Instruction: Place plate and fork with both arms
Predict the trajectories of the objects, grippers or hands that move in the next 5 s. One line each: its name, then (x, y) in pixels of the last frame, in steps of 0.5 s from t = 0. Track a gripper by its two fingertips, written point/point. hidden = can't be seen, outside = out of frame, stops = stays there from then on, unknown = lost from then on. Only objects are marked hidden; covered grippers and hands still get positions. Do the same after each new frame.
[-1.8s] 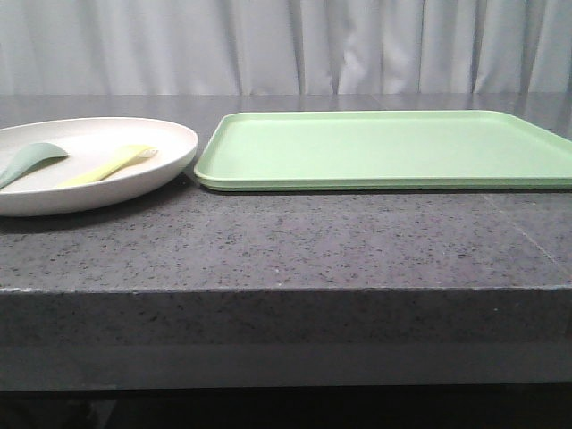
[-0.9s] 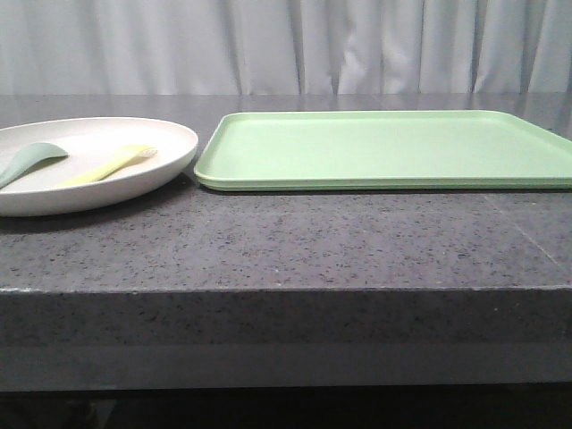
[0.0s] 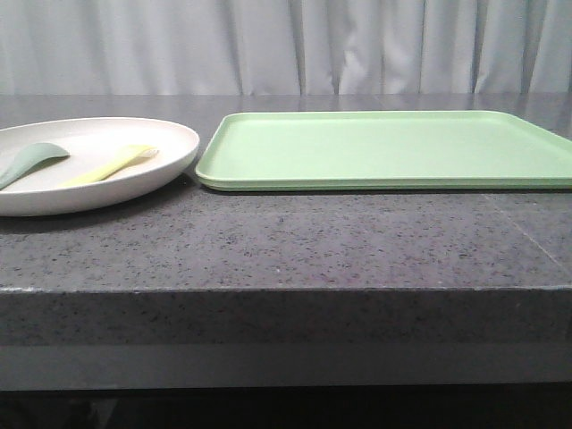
cream round plate: (68, 166) (68, 166) (68, 166) (68, 166) (68, 166) (68, 166) (68, 166) (68, 166) (68, 166) (73, 165) (69, 119)
yellow plastic fork: (106, 166) (106, 166) (106, 166) (106, 166) (106, 166) (106, 166) (106, 166) (106, 166) (106, 166) (111, 166) (115, 123)
grey-green plastic spoon: (23, 166) (23, 166) (23, 166) (23, 166) (23, 166) (23, 166) (23, 166) (23, 166) (23, 166) (28, 165) (25, 119)

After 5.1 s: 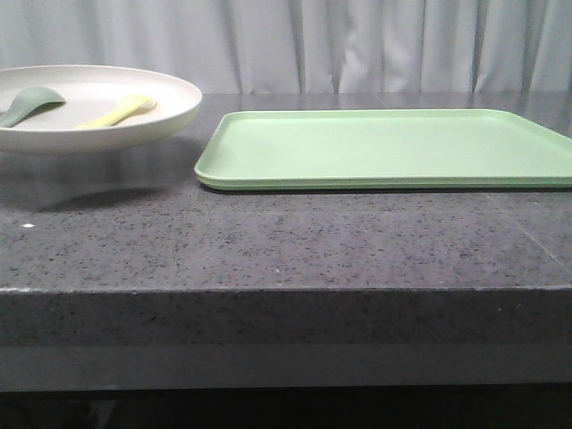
cream round plate: (68, 109) (195, 73) (363, 99) (386, 126) (389, 131) stops
yellow plastic fork: (115, 114) (244, 73) (395, 101) (412, 130) (415, 135) stops
grey-green plastic spoon: (24, 110) (156, 75) (313, 102) (336, 128) (338, 129) stops
robot's left gripper: outside (103, 71)/(105, 70) (269, 101)/(271, 100) (282, 122)/(284, 121) (283, 121)/(288, 118) (270, 124)/(301, 105) (255, 37)/(262, 32) (169, 9)/(169, 9) (43, 15)/(43, 15) outside outside

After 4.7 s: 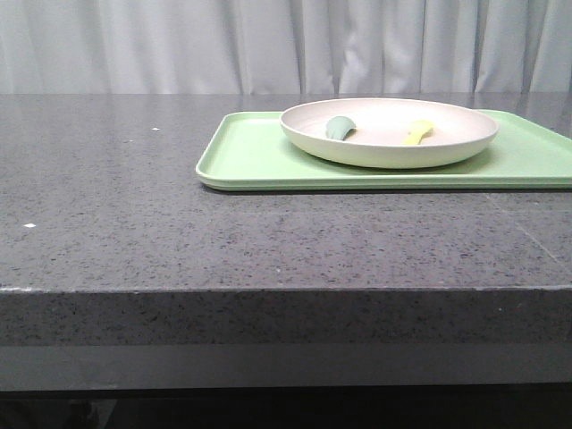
yellow plastic fork: (416, 136) (416, 136) (416, 136) (410, 137) (403, 137) (399, 132) (419, 108) (473, 66) (505, 73) (517, 119) (523, 131)
robot's right gripper: outside outside (378, 71)/(442, 83) (364, 136)/(425, 145) (389, 139)/(432, 145) (399, 143)/(423, 146) (406, 94)/(430, 97) (473, 65)/(497, 67) (507, 75)/(532, 76) (524, 118)/(550, 118) (528, 133)/(554, 133)

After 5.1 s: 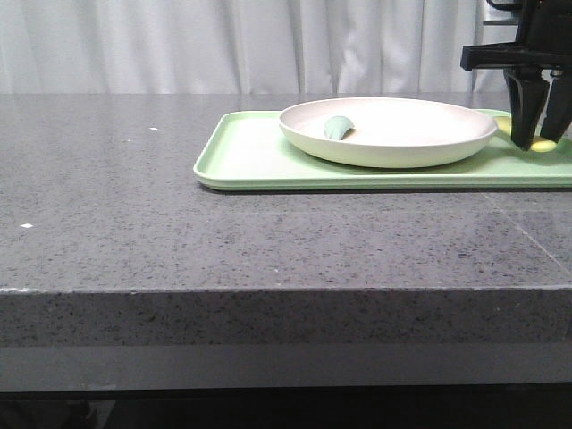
yellow plastic fork: (525, 134) (523, 139) (521, 145) stops
robot's right gripper: (527, 133)/(554, 133) (527, 118)/outside outside outside outside outside outside outside outside outside outside

